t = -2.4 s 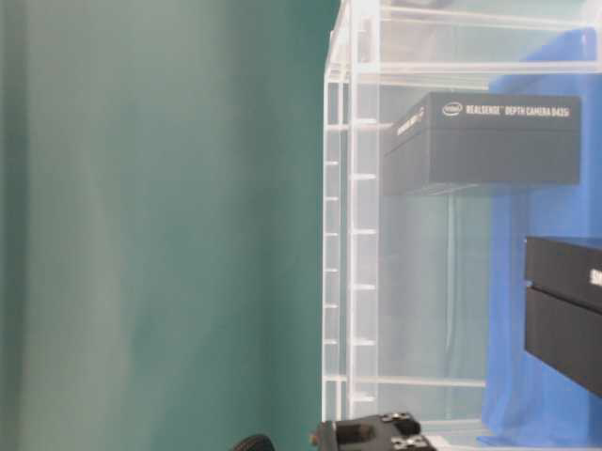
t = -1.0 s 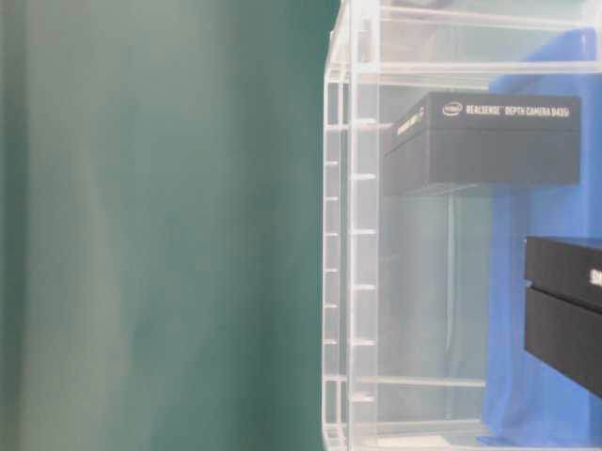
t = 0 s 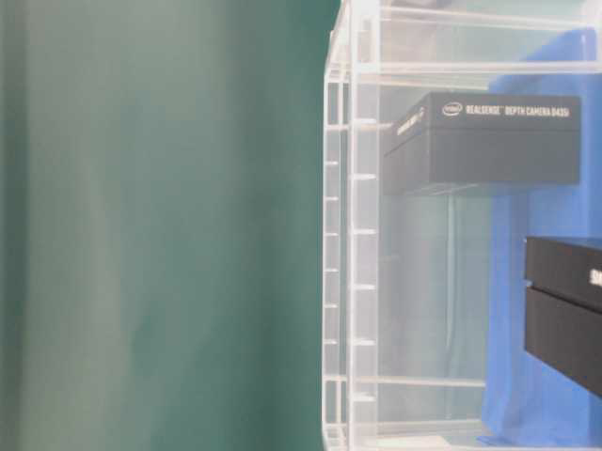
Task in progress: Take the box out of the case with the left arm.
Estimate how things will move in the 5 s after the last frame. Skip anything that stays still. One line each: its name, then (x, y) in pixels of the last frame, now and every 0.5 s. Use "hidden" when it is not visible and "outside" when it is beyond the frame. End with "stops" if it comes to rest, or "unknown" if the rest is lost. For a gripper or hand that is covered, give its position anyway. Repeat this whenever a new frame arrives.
robot's left gripper: outside outside outside outside outside (214, 435) (233, 265) (279, 196) (307, 156) (317, 148) (313, 146)

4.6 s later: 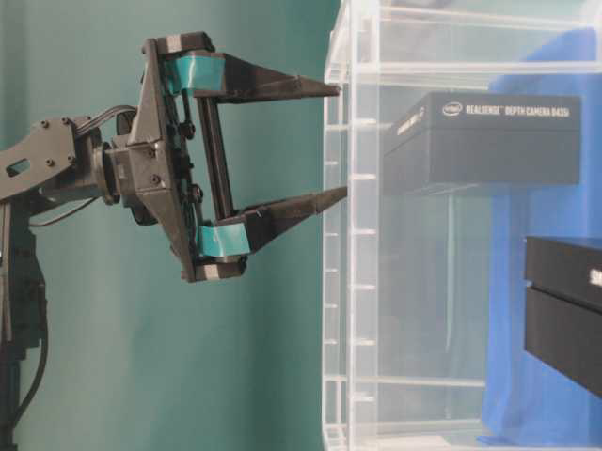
black RealSense camera box: (482, 145) (482, 145) (482, 145) (482, 145) (482, 145) (482, 145) (482, 144) (482, 144) (482, 141) (476, 142) (466, 149)
robot's left gripper: (316, 145) (313, 145) (316, 149) (315, 150) (325, 151) (357, 158) (385, 154) (413, 153) (422, 156) (426, 144) (426, 146)

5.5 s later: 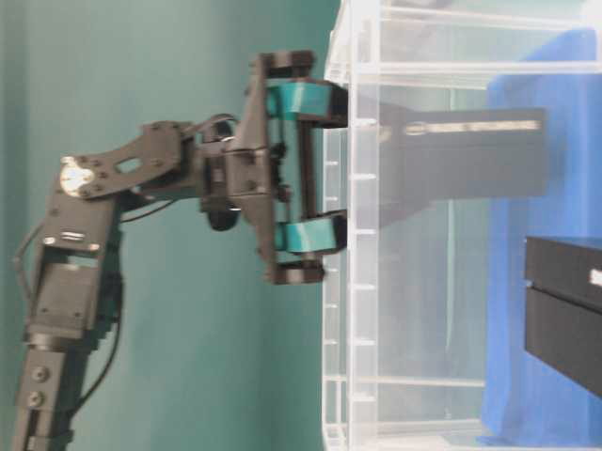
black RealSense camera box: (456, 156) (353, 141) (265, 143) (205, 157) (198, 155) (193, 154) (194, 154) (188, 152) (172, 145) (155, 139) (218, 130)
robot's left gripper: (398, 161) (284, 148) (208, 150) (142, 164) (135, 162) (137, 163) (137, 163) (135, 162) (108, 139) (63, 160) (56, 140)

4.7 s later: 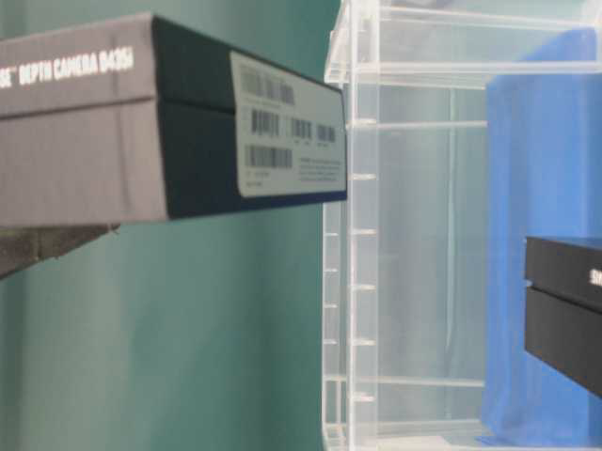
black RealSense camera box: (150, 127) (270, 132) (390, 136) (540, 167) (593, 142) (589, 113) (592, 65) (593, 57) stops
black box with white lettering: (588, 310) (588, 310) (588, 310) (587, 319) stops
robot's left gripper: (58, 159) (98, 147) (268, 165) (495, 188) (506, 164) (494, 134) (490, 115) (478, 109) (309, 63) (280, 75) (234, 240)

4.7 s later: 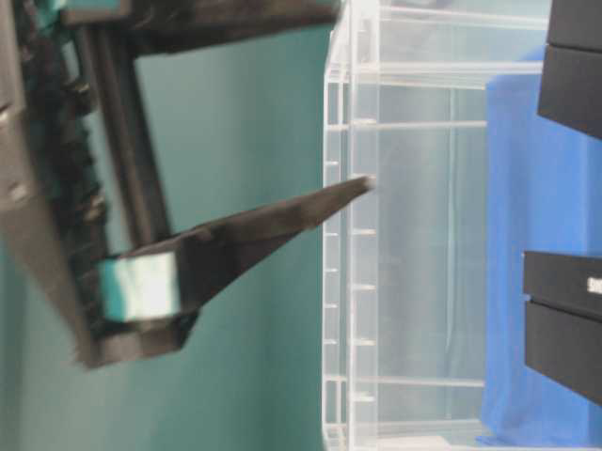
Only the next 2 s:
robot's left gripper: (301, 106) (199, 359) outside outside outside

